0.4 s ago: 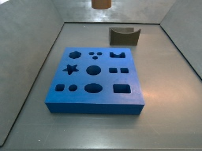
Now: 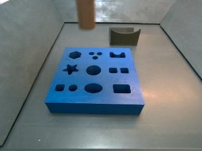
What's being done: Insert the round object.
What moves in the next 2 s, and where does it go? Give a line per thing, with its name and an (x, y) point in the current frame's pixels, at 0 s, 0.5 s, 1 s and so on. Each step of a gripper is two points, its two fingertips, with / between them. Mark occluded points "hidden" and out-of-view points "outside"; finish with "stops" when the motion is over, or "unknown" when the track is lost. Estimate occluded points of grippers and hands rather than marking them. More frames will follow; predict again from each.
brown cylinder: (86, 6) (81, 34) (88, 51) (90, 55) (92, 62)
robot gripper: outside (70, 30)/(91, 31) (77, 47)/(96, 48) (81, 52)/(99, 53) (83, 58)/(101, 60)

